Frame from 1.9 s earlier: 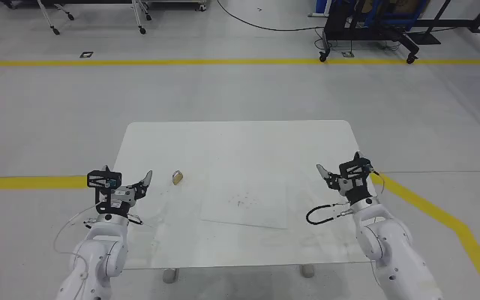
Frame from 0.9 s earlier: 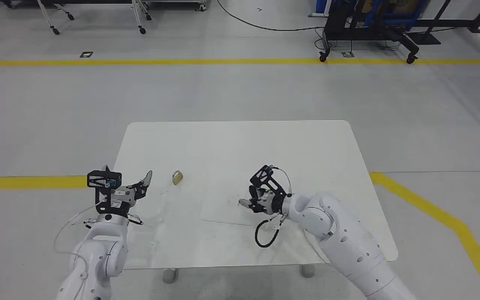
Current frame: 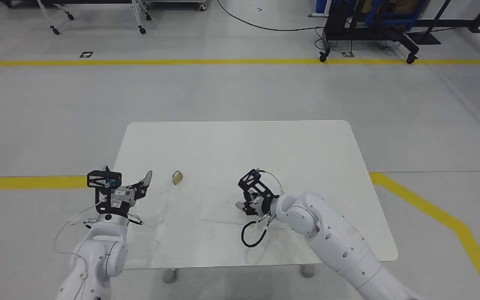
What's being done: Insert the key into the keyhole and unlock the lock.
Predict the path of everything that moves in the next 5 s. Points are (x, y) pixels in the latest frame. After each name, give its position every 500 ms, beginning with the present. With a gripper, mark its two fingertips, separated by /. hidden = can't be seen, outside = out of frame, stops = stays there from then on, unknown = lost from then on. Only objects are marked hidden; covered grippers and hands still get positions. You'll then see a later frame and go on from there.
small silver key: (240, 203) (241, 202) (239, 198) (247, 180) (256, 178) (245, 186) (237, 189) (229, 192) (223, 195) (222, 197) (222, 199)
robot's left gripper: (105, 168)/(154, 172) (105, 168)/(154, 172) (105, 168)/(154, 172) (105, 168)/(154, 172) (105, 168)/(154, 172) (171, 172)/(183, 169) (198, 182)/(199, 181) (212, 187)/(215, 190) (218, 193)/(219, 195) stops
robot's right gripper: (235, 206)/(246, 196) (240, 201)/(243, 199) (239, 197)/(239, 197) (250, 180)/(250, 180) (260, 178)/(260, 178) (250, 186)/(250, 186) (233, 186)/(233, 186) (227, 192)/(227, 192) (225, 194)/(225, 194) (223, 195)/(223, 195) (231, 195)/(228, 193)

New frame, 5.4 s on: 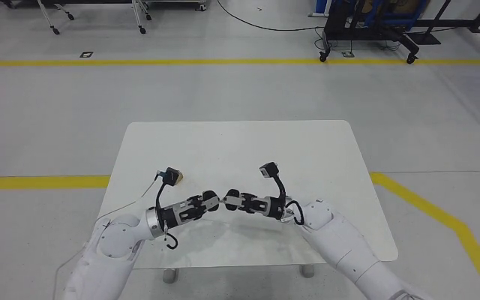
brass padlock: (177, 178) (177, 178) (177, 178) (177, 178) (177, 178) (176, 177) (184, 178) (198, 184) (212, 190) stops
small silver key: (222, 200) (222, 202) (238, 189) (242, 187) stops
robot's left gripper: (220, 198)/(220, 198) (221, 199)/(221, 199) (191, 176)/(202, 186) (160, 159)/(191, 186) (164, 160)/(191, 183) (174, 164)/(185, 172) (185, 173)/(185, 173) (208, 186)/(208, 186) (216, 185)/(216, 186) (211, 182)/(220, 191) (212, 190)/(213, 191)
robot's right gripper: (225, 199)/(224, 198) (222, 203)/(222, 203) (240, 192)/(239, 192) (244, 190)/(244, 190) stops

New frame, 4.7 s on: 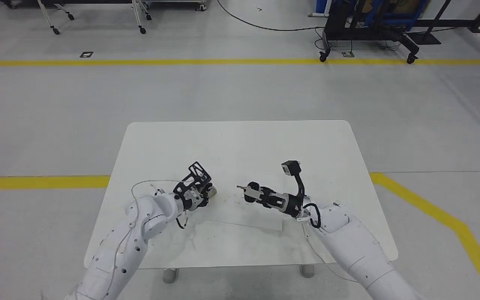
brass padlock: (211, 191) (209, 191) (209, 178) (212, 175) (210, 175) (208, 176) (205, 177) (207, 179) (212, 183) (216, 182) (217, 182)
small silver key: (242, 187) (242, 187) (242, 187) (251, 169) (252, 162) (250, 157) (249, 153) (243, 159) (230, 177) (227, 185) (225, 186)
robot's left gripper: (212, 187)/(213, 188) (211, 182)/(211, 183) (209, 171)/(210, 171) (210, 170)/(210, 169) (216, 165)/(216, 164) (214, 161)/(214, 161) (213, 169)/(213, 169) (214, 171)/(214, 171) (218, 179)/(218, 179) (222, 179)/(222, 178) (223, 179)/(223, 178)
robot's right gripper: (244, 190)/(244, 190) (244, 190)/(244, 190) (244, 190)/(244, 190) (251, 172)/(251, 172) (254, 166)/(254, 166) (244, 164)/(244, 164) (249, 154)/(249, 154) (246, 156)/(246, 156) (234, 178)/(233, 177) (230, 186)/(230, 186) (227, 188)/(226, 188)

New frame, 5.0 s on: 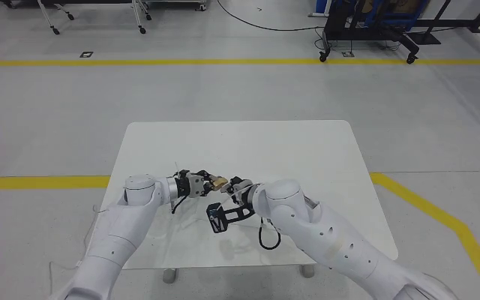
brass padlock: (217, 182) (218, 183) (219, 184) (219, 183) (219, 181) (217, 176) (215, 169) (213, 163) stops
small silver key: (225, 186) (226, 186) (227, 186) (225, 186) (226, 184) (225, 179) (222, 175) (220, 171) (219, 170) (220, 169) (224, 166)
robot's left gripper: (223, 179)/(223, 178) (225, 180)/(225, 180) (225, 180)/(225, 180) (226, 179)/(226, 179) (227, 180)/(227, 179) (222, 167)/(222, 166) (214, 155)/(214, 155) (216, 155)/(216, 155) (216, 156)/(216, 156) (216, 154)/(216, 154) (214, 151)/(214, 151)
robot's right gripper: (227, 188)/(226, 188) (228, 187)/(228, 186) (228, 186)/(228, 186) (229, 187)/(228, 187) (228, 186)/(228, 185) (231, 180)/(230, 167) (230, 185)/(230, 169) (222, 181)/(222, 168) (222, 172)/(223, 168) (221, 169)/(221, 169) (224, 167)/(224, 167)

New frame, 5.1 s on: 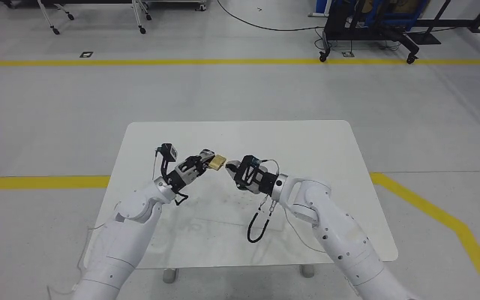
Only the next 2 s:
brass padlock: (215, 160) (209, 164) (219, 192) stops
small silver key: (225, 166) (206, 175) (222, 202) stops
robot's left gripper: (214, 151)/(214, 151) (213, 150)/(213, 150) (223, 181)/(223, 181) (210, 173)/(219, 168) (142, 123)/(164, 124)
robot's right gripper: (225, 168)/(225, 167) (228, 177)/(239, 154) (259, 175)/(288, 135) (259, 175)/(288, 135) (287, 143)/(327, 116)

